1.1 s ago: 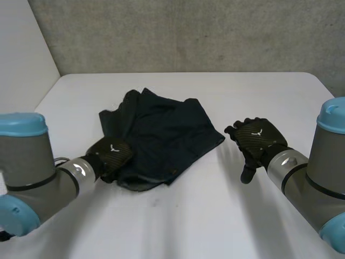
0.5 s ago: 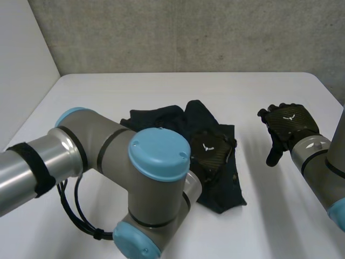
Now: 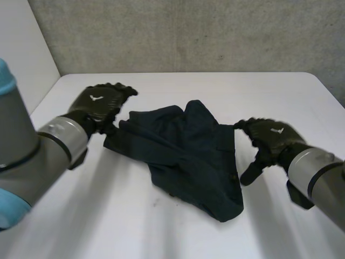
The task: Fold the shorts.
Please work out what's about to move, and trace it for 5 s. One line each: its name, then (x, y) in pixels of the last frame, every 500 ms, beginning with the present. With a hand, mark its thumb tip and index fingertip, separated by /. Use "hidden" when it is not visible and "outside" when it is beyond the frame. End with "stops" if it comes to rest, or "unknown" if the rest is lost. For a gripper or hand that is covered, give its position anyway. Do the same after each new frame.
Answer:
dark shorts: (184, 155) (182, 155) (180, 155) (180, 134) (191, 30) (182, 90) (175, 138) stops
left black-gloved robot hand: (114, 132)/(135, 93) (109, 144)/(126, 110) (103, 155)/(117, 128) (99, 164)/(109, 142) outside outside (93, 187)/(103, 141) (94, 183)/(105, 144) (96, 185)/(108, 150) (102, 180)/(111, 157) (101, 186)/(111, 163)
right black-gloved robot hand: (244, 182)/(234, 127) (240, 170)/(228, 126) (237, 157)/(222, 125) (234, 147)/(217, 124) outside outside (245, 183)/(229, 148) (238, 187)/(229, 154) (233, 186)/(226, 156) (231, 175)/(223, 152) (240, 168)/(229, 149)

